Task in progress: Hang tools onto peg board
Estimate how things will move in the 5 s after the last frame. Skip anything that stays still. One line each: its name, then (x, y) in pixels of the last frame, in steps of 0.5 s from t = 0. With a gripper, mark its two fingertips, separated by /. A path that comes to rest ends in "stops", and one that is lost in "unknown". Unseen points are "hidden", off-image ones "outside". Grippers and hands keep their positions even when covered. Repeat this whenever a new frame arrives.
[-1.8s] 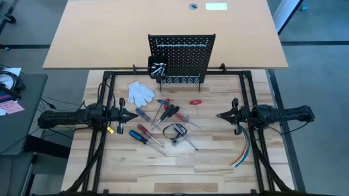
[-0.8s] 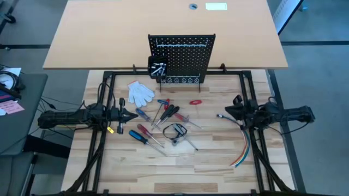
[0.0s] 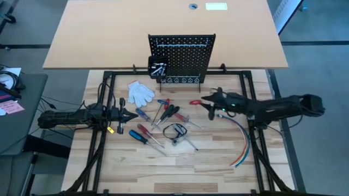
robot's right gripper: (199, 103)/(201, 98) (194, 108)/(196, 101) (199, 105)/(200, 98) (199, 109)/(199, 103) (198, 110)/(198, 108) (199, 102)/(199, 102) (193, 106)/(194, 101) (190, 112)/(192, 105) (192, 111)/(192, 108) (193, 101)/(193, 101) (198, 107)/(200, 101)

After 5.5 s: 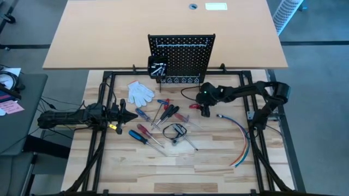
red T-handle hex key: (195, 109) (196, 106) (196, 102) (197, 93) (200, 76) (200, 70) (199, 72) (198, 73) stops
robot's right gripper: (198, 110)/(198, 104) (198, 110)/(198, 107) (197, 107)/(197, 104) (202, 88)/(203, 86) (206, 71)/(207, 69) (204, 69)/(205, 67) (203, 69)/(204, 67) (203, 71)/(203, 69) (200, 73)/(201, 71) (199, 74)/(199, 72) (200, 71)/(200, 69)

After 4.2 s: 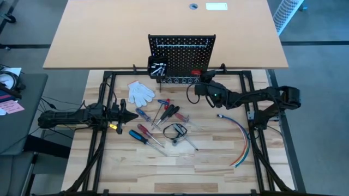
robot's right gripper: (200, 74)/(200, 72) (199, 73)/(199, 71) (199, 71)/(199, 69) (203, 73)/(203, 71) (203, 73)/(204, 71) (198, 76)/(199, 75) (199, 75)/(201, 71) (199, 77)/(202, 71) (200, 77)/(203, 72) (197, 95)/(202, 87) (181, 120)/(183, 111)

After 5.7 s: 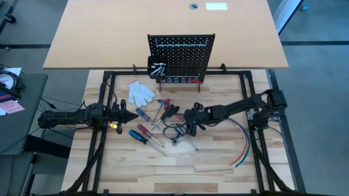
red-handled screwdriver: (186, 120) (187, 119) (191, 114) (195, 100) (198, 74) (201, 48) (201, 42) stops
robot's right gripper: (185, 124)/(187, 116) (192, 124)/(194, 120) (200, 118)/(200, 117) (195, 106)/(196, 105) (199, 62)/(199, 62) (198, 50)/(198, 50) (197, 50)/(198, 50) (192, 56)/(197, 53) (188, 69)/(195, 63) (195, 93)/(201, 85) (188, 125)/(191, 116)

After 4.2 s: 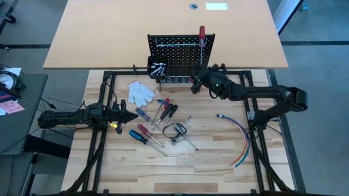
black-framed safety glasses: (175, 131) (175, 131) (175, 131) (175, 131) (176, 131) (177, 126) (185, 124) (202, 126) (205, 125) stops
robot's left gripper: (138, 116)/(138, 117) (138, 116)/(138, 117) (138, 114)/(138, 115) (139, 114)/(139, 115) (139, 115)/(139, 115) (139, 115)/(139, 115) (139, 115)/(139, 115) (139, 115)/(139, 115) (139, 114)/(139, 114) (140, 119)/(140, 119) (157, 130)/(157, 130)
robot's right gripper: (190, 75)/(197, 69) (194, 112)/(198, 103) (181, 130)/(182, 121) (175, 127)/(178, 119) (182, 140)/(181, 131) (181, 138)/(181, 135) (184, 134)/(183, 133) (202, 139)/(202, 137) (203, 139)/(204, 133) (210, 115)/(213, 111) (209, 118)/(211, 114)

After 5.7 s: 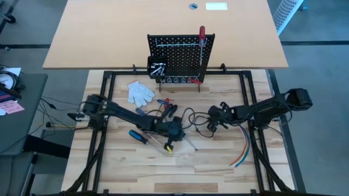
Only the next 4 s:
black-framed safety glasses: (204, 126) (201, 125) (200, 123) (202, 124) (205, 124) (209, 120) (177, 104) (160, 70) (157, 60)
robot's left gripper: (185, 136)/(185, 136) (196, 133)/(196, 133) (194, 131)/(194, 131) (179, 128)/(179, 128) (162, 127)/(162, 127) (160, 122)/(160, 122) (145, 114)/(145, 114) stops
robot's right gripper: (208, 118)/(210, 114) (203, 122)/(204, 118) (203, 120)/(205, 116) (207, 136)/(208, 131) (211, 136)/(213, 129) (209, 135)/(209, 134) (177, 122)/(177, 121) (156, 85)/(157, 84) (155, 78)/(155, 77)

